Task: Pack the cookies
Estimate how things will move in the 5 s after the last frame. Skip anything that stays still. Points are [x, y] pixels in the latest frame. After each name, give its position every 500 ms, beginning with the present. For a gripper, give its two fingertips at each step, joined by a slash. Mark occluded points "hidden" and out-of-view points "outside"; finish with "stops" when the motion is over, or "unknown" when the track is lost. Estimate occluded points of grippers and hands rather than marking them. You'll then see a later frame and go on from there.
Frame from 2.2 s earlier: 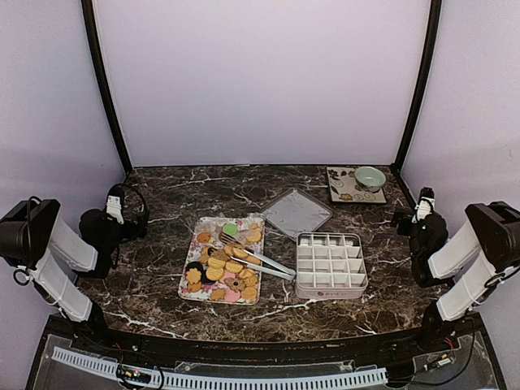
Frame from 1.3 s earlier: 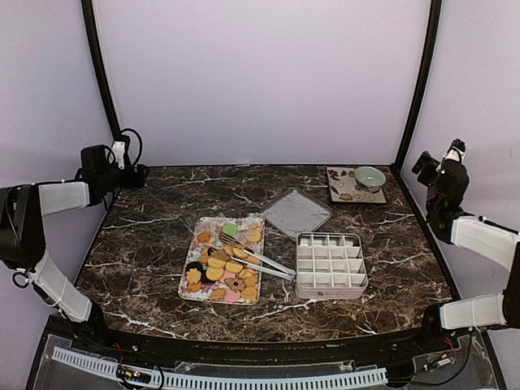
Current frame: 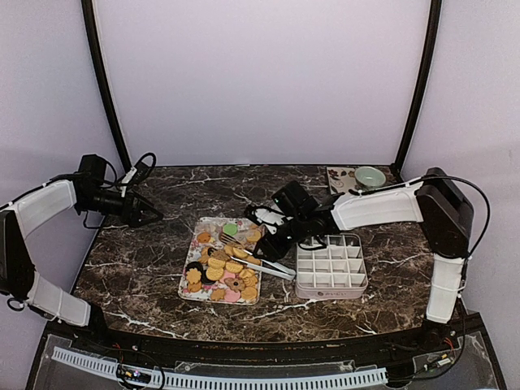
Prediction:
white-handled metal tongs: [258, 257] [258, 257] [251, 251] [241, 242] [233, 244] [231, 246] [231, 231] [231, 203] [238, 172] stops
robot's left gripper: [153, 206]/[162, 216] [158, 209]/[165, 220] [168, 209]/[173, 222] [194, 224]/[192, 245] [199, 240]/[198, 250] [199, 243]/[199, 249] [199, 249]/[199, 250] [205, 203]/[205, 203] [208, 184]/[208, 184] [207, 182]/[207, 182] [205, 187]/[205, 187]
robot's right gripper: [255, 256]/[265, 243] [260, 261]/[264, 255] [266, 258]/[267, 258] [250, 244]/[251, 244] [240, 242]/[241, 241] [241, 249]/[241, 248] [238, 250]/[244, 238] [260, 178]/[279, 170] [263, 166]/[271, 171] [251, 162]/[251, 169] [250, 164]/[247, 170]

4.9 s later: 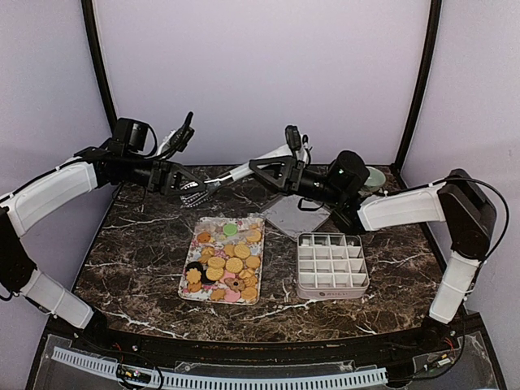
white-handled metal tongs: [239, 172] [240, 172] [240, 176] [239, 195] [237, 212] [234, 219] [235, 223] [243, 222] [250, 215] [255, 214] [255, 219]
round golden cookie: [241, 251] [241, 251] [241, 251] [241, 251] [241, 251] [242, 251] [244, 249] [249, 247] stops
robot's left gripper: [205, 187]/[205, 187] [202, 190]/[202, 190] [202, 188]/[200, 190] [175, 191]/[184, 197] [154, 204]/[170, 210] stops
robot's right gripper: [250, 165]/[248, 171] [249, 169]/[246, 173] [253, 164]/[254, 166] [250, 190]/[255, 189] [231, 216]/[241, 210] [227, 221]/[241, 213] [232, 219]/[245, 211] [238, 222]/[249, 215] [247, 210]/[257, 205] [252, 210]/[261, 206] [252, 217]/[265, 211]

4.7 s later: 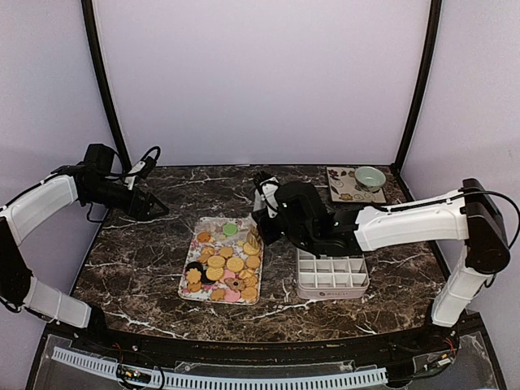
white-handled metal tongs: [256, 218] [254, 221] [248, 219] [246, 220] [250, 228] [273, 216] [314, 209] [315, 215] [307, 219] [298, 218] [289, 215]
pink compartment box: [332, 266] [332, 266] [332, 266] [332, 266] [332, 266] [332, 266] [332, 266] [329, 265] [324, 265] [317, 265] [310, 265]
round golden cookie: [251, 248] [251, 249] [251, 249] [251, 250] [250, 250] [268, 242] [304, 240] [306, 247] [300, 252] [290, 252] [279, 250]
robot's right gripper: [254, 215]/[262, 210] [251, 217]/[265, 211] [245, 216]/[258, 210] [243, 224]/[258, 217] [246, 227]/[258, 221] [269, 188]/[281, 184] [311, 206]/[323, 203] [319, 217]/[331, 213] [306, 219]/[318, 215] [291, 223]/[303, 219] [287, 209]/[299, 206]

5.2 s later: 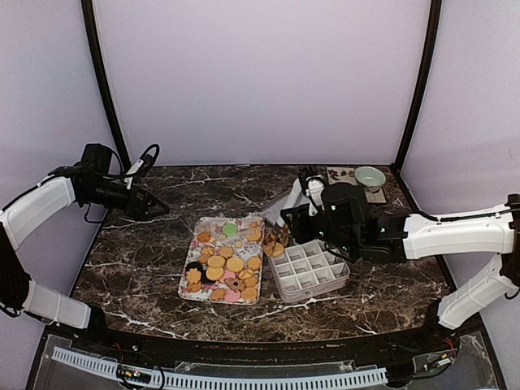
white-handled metal tongs: [285, 214] [283, 213] [282, 217] [283, 226] [283, 226] [283, 226] [283, 226] [283, 226] [284, 225] [286, 223] [288, 212]
robot's left gripper: [156, 202]/[168, 210] [156, 202]/[168, 210] [156, 202]/[168, 210] [156, 202]/[168, 210] [158, 203]/[168, 211] [188, 215]/[192, 226] [255, 209]/[253, 224] [277, 221]/[272, 234] [283, 231]/[282, 232] [286, 229]/[285, 230] [290, 219]/[289, 219]
robot's right gripper: [283, 211]/[295, 208] [281, 208]/[293, 205] [278, 209]/[295, 203] [282, 202]/[295, 199] [285, 193]/[290, 191] [282, 182]/[286, 181] [277, 174]/[295, 169] [326, 179]/[342, 179] [319, 228]/[333, 227] [310, 247]/[322, 246] [310, 245]/[325, 244]

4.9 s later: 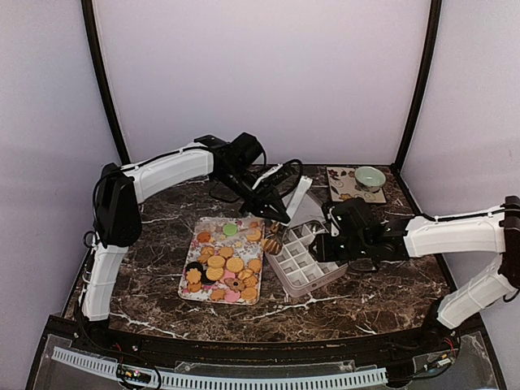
white-handled metal tongs: [288, 214] [282, 194] [268, 197] [264, 197] [265, 201] [265, 198] [267, 193] [269, 188] [269, 184] [267, 183] [264, 182]
robot's left gripper: [289, 221]/[289, 221] [283, 197]/[283, 198] [270, 199]/[269, 199] [266, 200]/[265, 201] [266, 201]/[265, 201] [266, 199]/[265, 199] [264, 197]/[251, 199] [256, 220]/[250, 222] [250, 228]/[246, 230] [242, 228]/[242, 229] [241, 231]/[240, 231]
robot's right gripper: [310, 247]/[324, 246] [299, 200]/[319, 195] [281, 198]/[294, 183] [286, 198]/[292, 186] [276, 194]/[279, 189] [267, 192]/[267, 191] [278, 189]/[278, 189] [276, 175]/[277, 175] [277, 175]/[277, 175] [280, 180]/[294, 177] [273, 171]/[276, 164]

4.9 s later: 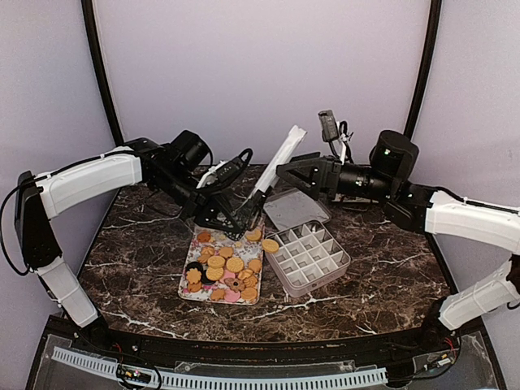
white-handled metal tongs: [265, 181] [262, 185] [264, 196] [265, 197] [271, 191] [279, 201] [282, 215] [278, 217] [274, 217] stops
robot's left gripper: [241, 230]/[240, 230] [239, 233]/[239, 233] [237, 238]/[237, 239] [236, 240]/[235, 240] [238, 232]/[235, 239] [210, 200]/[211, 211] [186, 206]/[190, 216] stops
robot's right gripper: [278, 171]/[282, 165] [267, 180]/[272, 175] [267, 178]/[271, 175] [269, 184]/[271, 182] [274, 179]/[277, 177] [284, 181]/[290, 177] [279, 208]/[289, 200] [273, 209]/[283, 201] [266, 212]/[275, 204] stops

